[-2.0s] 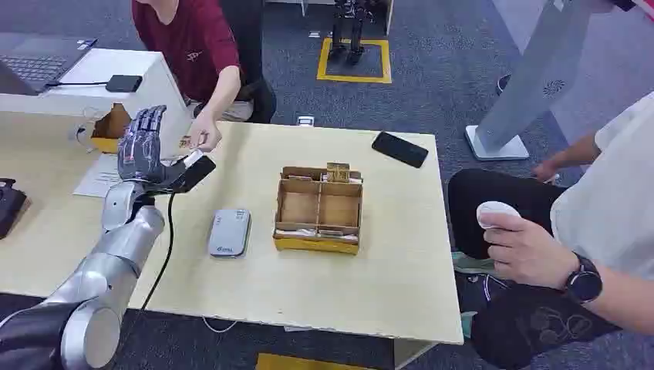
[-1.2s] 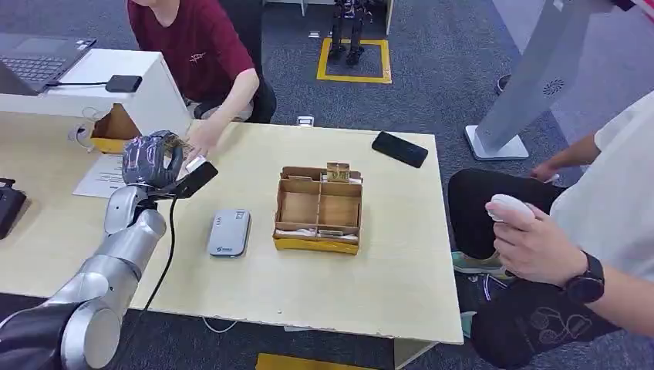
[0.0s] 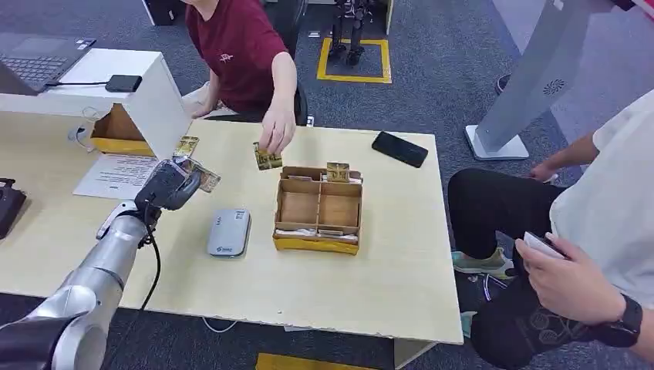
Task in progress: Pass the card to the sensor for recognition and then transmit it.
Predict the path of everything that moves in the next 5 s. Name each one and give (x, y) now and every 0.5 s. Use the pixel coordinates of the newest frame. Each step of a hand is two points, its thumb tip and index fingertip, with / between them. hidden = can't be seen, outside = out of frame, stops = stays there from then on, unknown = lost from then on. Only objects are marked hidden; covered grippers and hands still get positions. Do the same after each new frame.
gold patterned card: (200, 176) (196, 199) (212, 203) (228, 208) (230, 208) (224, 214) (218, 221) (218, 226) hidden (225, 190) (193, 155)
gold patterned card: (268, 155) (291, 222) (293, 225) stops
white handheld controller: (545, 248) (554, 227) (538, 229) (521, 231) (516, 241) (510, 244) (505, 244) (504, 239) (512, 228) (516, 217) (506, 204)
robot hand: (197, 173)/(188, 162) (193, 199)/(184, 187) (209, 203)/(201, 191) (226, 207)/(217, 194) (227, 207)/(219, 195) (223, 212)/(215, 199) (221, 216)/(215, 204) (227, 220)/(226, 206) (234, 215)/(232, 202) (223, 192)/(215, 181) (194, 159)/(186, 149)
left person's left hand: (262, 146)/(269, 153) (284, 213)/(288, 220) (259, 181)/(264, 188) (235, 148)/(239, 157) (233, 145)/(236, 154) (229, 148)/(233, 158) (227, 150)/(230, 160) (228, 154)/(231, 163) (229, 160)/(232, 169) (220, 157)/(224, 165) (196, 140)/(201, 149)
left person's right hand: (199, 111)/(190, 117) (205, 114)/(194, 120) (209, 114)/(199, 120) (213, 114)/(203, 120) (218, 113)/(209, 120) (223, 109)/(216, 116) (225, 108)/(219, 114) (226, 110)/(220, 116) (226, 110)/(220, 116) (224, 107)/(218, 113) (223, 104)/(217, 111)
right person's left hand: (549, 235)/(516, 241) (559, 216)/(528, 218) (542, 217)/(513, 222) (525, 218)/(498, 226) (519, 227)/(492, 236) (513, 232)/(489, 243) (509, 234)/(486, 245) (508, 228)/(484, 237) (517, 214)/(489, 222) (527, 203)/(493, 208) (519, 200)/(485, 197)

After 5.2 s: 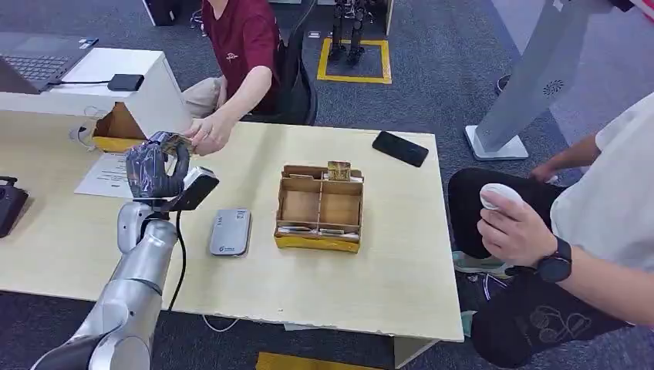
gold patterned card: (181, 141) (178, 142) (194, 134) (187, 145) (187, 143) (185, 148) stops
white handheld controller: (502, 199) (508, 204) (588, 204) (637, 194) (603, 201) (579, 196) (568, 191) (561, 191) (551, 194) (541, 197) (540, 196)
robot hand: (182, 146)/(175, 137) (176, 146)/(168, 138) (192, 163)/(146, 110) (225, 175)/(186, 128) (267, 244)/(253, 178) (287, 281)/(292, 223) (296, 272)/(300, 217) (303, 260)/(303, 203) (299, 254)/(297, 199) (295, 249)/(290, 194) (294, 250)/(291, 193)
left person's left hand: (187, 134)/(192, 143) (189, 138)/(189, 147) (199, 132)/(197, 140) (191, 134)/(192, 141) (192, 130)/(194, 139) (186, 129)/(182, 142) (185, 132)/(179, 145) (183, 136)/(177, 148) stops
right person's left hand: (516, 198)/(482, 193) (523, 198)/(486, 199) (594, 193)/(562, 196) (641, 188)/(615, 186) (612, 194)/(585, 192) (591, 190)/(563, 189) (579, 187)/(550, 186) (571, 187)/(543, 186) (560, 190)/(532, 189) (550, 194)/(521, 193) (549, 193)/(521, 192)

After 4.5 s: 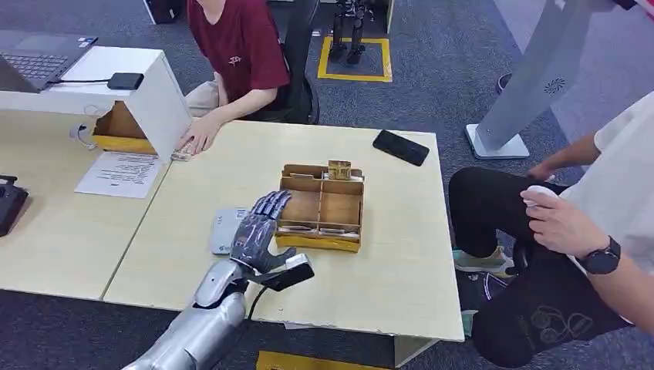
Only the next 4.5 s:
gold patterned card: (295, 229) (295, 229) (295, 229) (295, 229) (295, 229) (292, 227) (267, 210) (243, 193) hidden hidden
white handheld controller: (541, 197) (540, 196) (539, 194) (539, 194) (540, 197) (567, 187) (588, 184) (598, 184) (571, 182) (555, 181)
robot hand: (295, 249)/(290, 194) (294, 250)/(291, 193) (292, 251)/(292, 193) (292, 250)/(293, 194) (291, 234)/(294, 216) (288, 228)/(291, 219) (265, 204)/(271, 198) (240, 177)/(249, 173) (223, 156)/(233, 152) (214, 144)/(224, 140)
left person's left hand: (183, 138)/(177, 150) (181, 140)/(176, 152) (179, 142)/(175, 154) (176, 144)/(173, 155) (177, 144)/(174, 157) (177, 145)/(173, 157) (209, 136)/(209, 146) (238, 134)/(241, 141) (221, 166)/(222, 178) (212, 185)/(211, 199)
right person's left hand: (550, 194)/(521, 193) (549, 193)/(521, 192) (548, 193)/(520, 192) (548, 193)/(520, 192) (551, 196)/(522, 195) (578, 186)/(547, 182) (598, 183)/(566, 179) (606, 184)/(574, 180) (580, 182)/(548, 180) (565, 181)/(532, 180)

